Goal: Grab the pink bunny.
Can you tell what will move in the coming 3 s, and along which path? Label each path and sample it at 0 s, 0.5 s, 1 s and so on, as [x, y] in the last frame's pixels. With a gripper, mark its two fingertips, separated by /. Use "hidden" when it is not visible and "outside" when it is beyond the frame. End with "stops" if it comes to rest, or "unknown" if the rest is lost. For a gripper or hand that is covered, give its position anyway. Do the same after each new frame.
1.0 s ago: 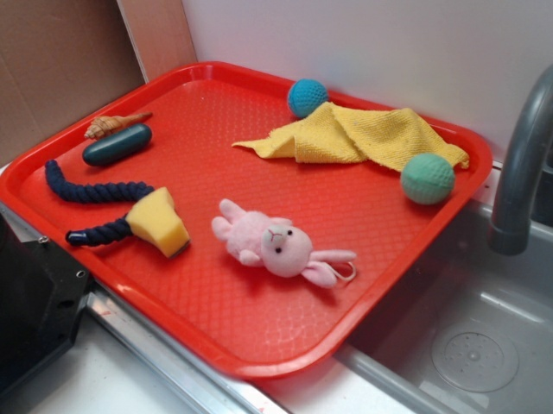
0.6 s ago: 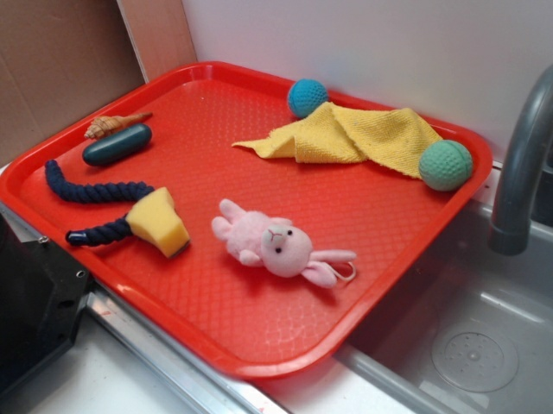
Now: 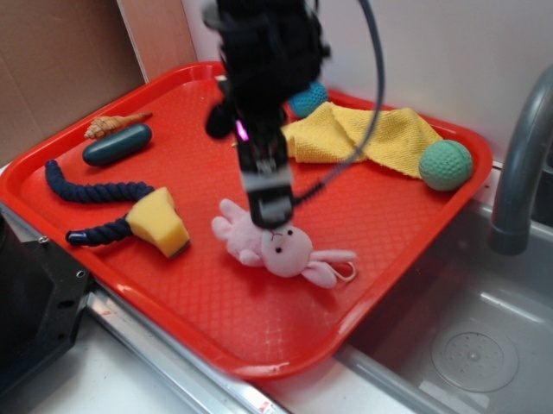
pink plush bunny: [275, 246] [274, 242] [285, 231] [266, 206] [167, 95] [94, 11] [73, 1]
robot's right gripper: [246, 149]/[263, 203] [256, 234]/[230, 297] [282, 246]/[260, 305] [265, 244]/[255, 281] [136, 103]/[145, 129] [104, 21]/[133, 33] outside

